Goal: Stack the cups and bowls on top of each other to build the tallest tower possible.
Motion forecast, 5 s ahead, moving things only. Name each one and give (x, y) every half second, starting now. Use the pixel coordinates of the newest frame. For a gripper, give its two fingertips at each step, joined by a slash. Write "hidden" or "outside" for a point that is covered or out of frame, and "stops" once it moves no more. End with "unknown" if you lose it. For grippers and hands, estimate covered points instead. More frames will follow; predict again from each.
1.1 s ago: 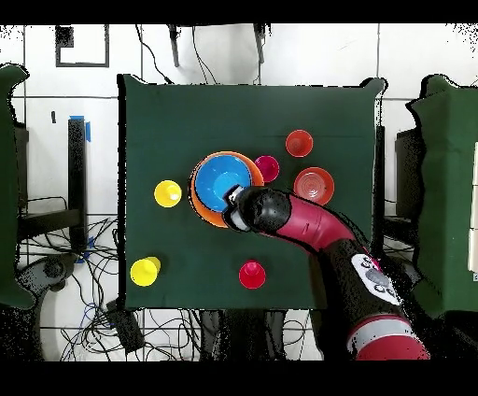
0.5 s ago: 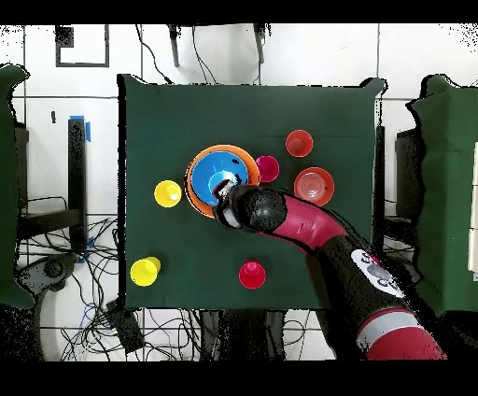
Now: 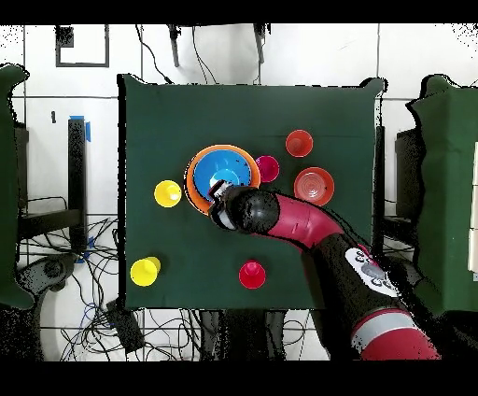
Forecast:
blue bowl: (222, 177) (222, 182) (223, 194) stops
large orange bowl: (223, 182) (222, 185) (225, 193) stops
gripper: (217, 191)/(228, 201) (213, 200)/(224, 210) (215, 226)/(227, 236) (235, 226)/(248, 237) (237, 206)/(250, 216) (249, 212)/(261, 223) (277, 234)/(288, 246) (287, 247)/(298, 257) (283, 250)/(296, 259) (280, 254)/(292, 262) (266, 262)/(278, 269)

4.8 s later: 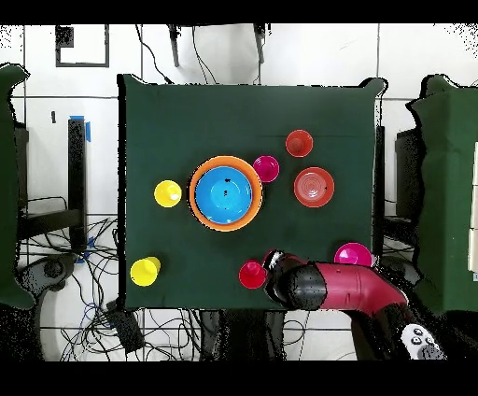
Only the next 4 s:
gripper: (274, 257)/(287, 264) (263, 264)/(275, 271) (264, 260)/(276, 266) (270, 260)/(282, 267) (273, 260)/(284, 267) (268, 263)/(280, 270) (274, 260)/(286, 267) (278, 258)/(290, 265) (281, 240)/(292, 247)

